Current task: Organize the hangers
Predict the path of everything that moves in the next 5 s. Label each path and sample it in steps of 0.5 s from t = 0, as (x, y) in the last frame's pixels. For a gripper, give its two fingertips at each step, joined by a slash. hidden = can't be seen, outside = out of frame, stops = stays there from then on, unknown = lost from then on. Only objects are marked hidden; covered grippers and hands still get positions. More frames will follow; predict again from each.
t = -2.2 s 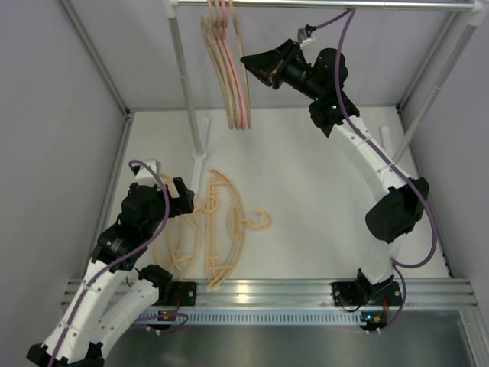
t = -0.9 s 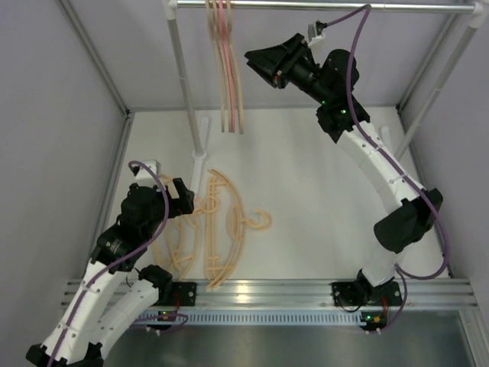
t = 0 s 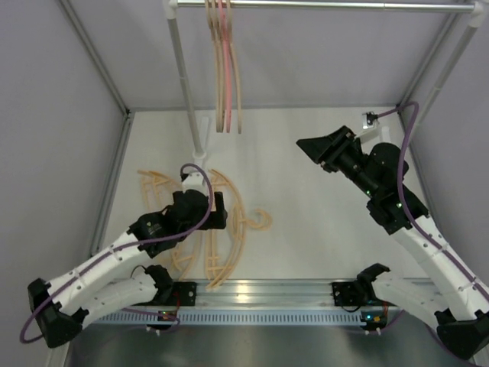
wide peach hanger: (231, 227) (231, 227) (231, 227) (231, 227) (235, 221) (241, 211) (276, 198) (325, 158) (346, 112) (356, 68) (349, 63)
robot's left gripper: (199, 213)/(226, 214) (218, 239)/(239, 243) (227, 241)/(240, 244) (231, 246)/(238, 248) (235, 246)/(236, 246) (245, 234)/(245, 234) (265, 225)/(265, 226) (328, 191)/(329, 191) (360, 112)/(360, 112) (363, 68)/(363, 67) (350, 59)/(351, 59)
robot's right gripper: (299, 141)/(305, 144) (303, 167)/(310, 170) (306, 172)/(312, 175) (307, 175)/(314, 178) (307, 176)/(314, 179) (310, 177)/(318, 180) (327, 171)/(335, 175) (401, 162)/(408, 168) (415, 167)/(423, 172) stops

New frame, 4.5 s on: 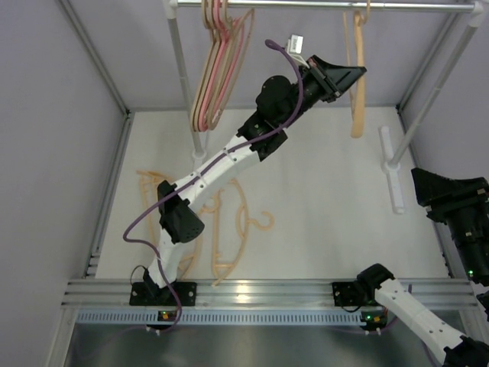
wide peach hanger: (357, 65) (349, 63) (346, 65) (342, 64) (350, 66) (350, 64) (349, 63) stops
wide peach hanger: (234, 225) (234, 225) (234, 225) (234, 225) (234, 225) (234, 225) (234, 225) (234, 225) (233, 228) (250, 222) (291, 189)
robot's left gripper: (362, 67)/(362, 67) (350, 59)/(350, 59) (351, 67)/(351, 67) (349, 90)/(357, 86) (335, 124)/(349, 124) (270, 222)/(284, 227) (239, 249)/(253, 253) (231, 252)/(244, 255) (236, 256)/(240, 257) (252, 255)/(252, 256) (293, 227)/(293, 227)
robot's right gripper: (417, 167)/(425, 173) (415, 166)/(423, 172) (413, 166)/(422, 172) (408, 167)/(417, 174) (403, 171)/(413, 177) (395, 180)/(406, 186) (389, 182)/(399, 189) (387, 184)/(398, 191) (386, 186)/(396, 192) (387, 186)/(398, 193) (392, 186)/(403, 192)

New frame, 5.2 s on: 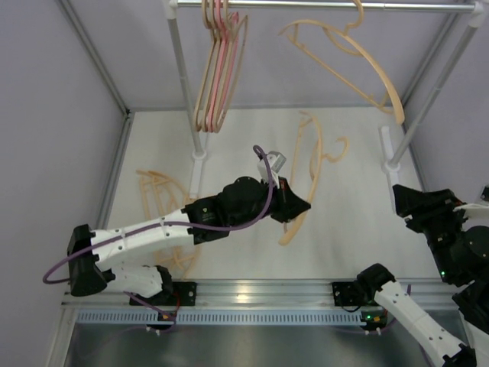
wide peach hanger: (351, 59) (349, 61) (350, 60) (351, 60) (352, 60) (344, 67) (347, 68) (347, 66) (337, 67) (332, 67) (331, 67)
wide peach hanger: (309, 172) (311, 127) (317, 101) (322, 75) (330, 66) (328, 66) (329, 67) (335, 66) (328, 67) stops
robot's left gripper: (308, 204)/(309, 204) (316, 164)/(316, 164) (323, 142)/(324, 142) (337, 101)/(337, 101) (345, 84)/(345, 84) (341, 81)/(342, 81) (339, 89)/(341, 88) (323, 112)/(330, 112) (310, 170)/(318, 174) (241, 222)/(250, 222) (201, 237)/(211, 234)
robot's right gripper: (397, 184)/(407, 191) (399, 181)/(410, 188) (399, 181)/(410, 188) (402, 181)/(412, 187) (402, 180)/(413, 187) (402, 181)/(413, 188) (402, 181)/(413, 188) (402, 181)/(412, 188) (395, 185)/(406, 191) (390, 189)/(402, 196) (380, 193)/(393, 200)

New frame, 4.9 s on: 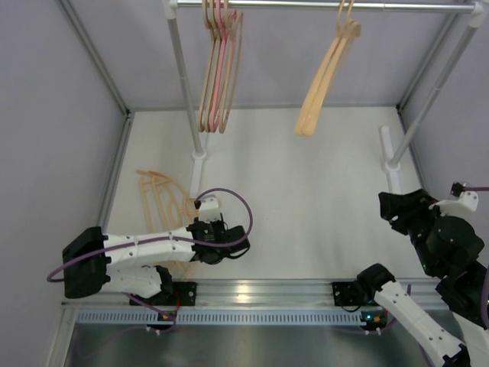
wide peach hanger: (332, 67) (331, 65) (330, 61) (331, 60) (330, 61) (334, 65) (334, 65) (330, 67) (334, 68) (341, 68) (343, 68)
wide peach hanger: (181, 219) (181, 219) (183, 218) (185, 218) (186, 217) (184, 219) (197, 211) (227, 207) (283, 204) (322, 192) (307, 180)
wide peach hanger: (168, 219) (168, 219) (165, 219) (163, 219) (163, 219) (154, 221) stops
robot's left gripper: (208, 234)/(217, 232) (184, 239)/(194, 235) (190, 244)/(200, 240) (195, 240)/(206, 236) (200, 244)/(208, 242) (206, 241)/(206, 241) (215, 230)/(215, 230) (241, 230)/(242, 230) (284, 238)/(285, 238) (318, 227)/(319, 227) (305, 210)/(305, 211)
robot's right gripper: (383, 192)/(395, 199) (372, 196)/(384, 202) (372, 196)/(384, 202) (371, 196)/(383, 202) (369, 197)/(382, 203) (369, 197)/(381, 203) (368, 197)/(380, 203) (368, 197)/(380, 203) (380, 190)/(391, 196) (394, 187)/(405, 194) (395, 188)/(406, 195)

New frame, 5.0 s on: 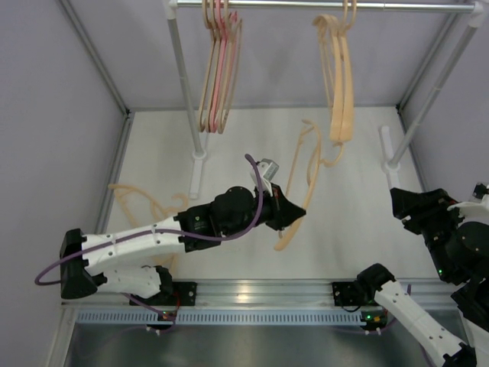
wide peach hanger: (343, 68) (350, 68) (348, 67) (352, 65) (353, 63) (351, 65) (351, 68) (348, 67) (344, 68) stops
wide peach hanger: (333, 68) (340, 68) (339, 67) (344, 66) (347, 64) (343, 66) (342, 68) (339, 67) stops
wide peach hanger: (305, 180) (291, 167) (304, 125) (317, 78) (323, 65) (320, 66) (318, 66) (327, 67) stops
robot's left gripper: (304, 211)/(304, 211) (287, 204)/(287, 204) (311, 161)/(312, 161) (330, 109)/(330, 109) (337, 82)/(338, 82) (333, 84)/(334, 84) (331, 88)/(334, 87) (319, 106)/(329, 105) (292, 175)/(302, 179) (211, 210)/(222, 207) (182, 225)/(192, 221)
robot's right gripper: (395, 188)/(406, 195) (395, 188)/(407, 195) (394, 188)/(406, 194) (395, 186)/(408, 193) (399, 187)/(411, 193) (398, 189)/(411, 195) (399, 189)/(411, 196) (399, 191)/(412, 197) (397, 193)/(410, 200) (388, 198)/(401, 205) (355, 207)/(367, 211)

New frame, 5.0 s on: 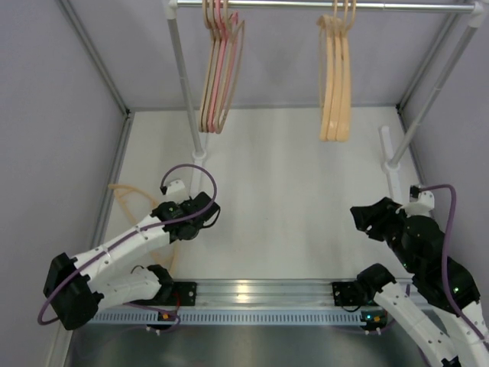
wide peach hanger: (154, 221) (153, 220) (153, 220) (150, 224) (147, 224) (152, 205) (159, 194) (210, 205) (272, 192) (311, 148) (316, 91)
robot's left gripper: (181, 226)/(191, 222) (174, 240)/(183, 235) (171, 242)/(180, 236) (172, 241)/(179, 235) (176, 233)/(176, 233) (176, 200)/(177, 200) (181, 203)/(182, 203) (228, 225)/(228, 225) (295, 227)/(296, 227) (320, 169)/(321, 169) (327, 115)/(327, 114)
robot's right gripper: (353, 207)/(365, 211) (339, 212)/(350, 215) (338, 212)/(349, 215) (337, 213)/(348, 216) (337, 213)/(348, 215) (335, 211)/(346, 214) (340, 201)/(351, 204) (349, 191)/(361, 194) (368, 187)/(380, 191) (378, 189)/(391, 194) (382, 189)/(395, 194)

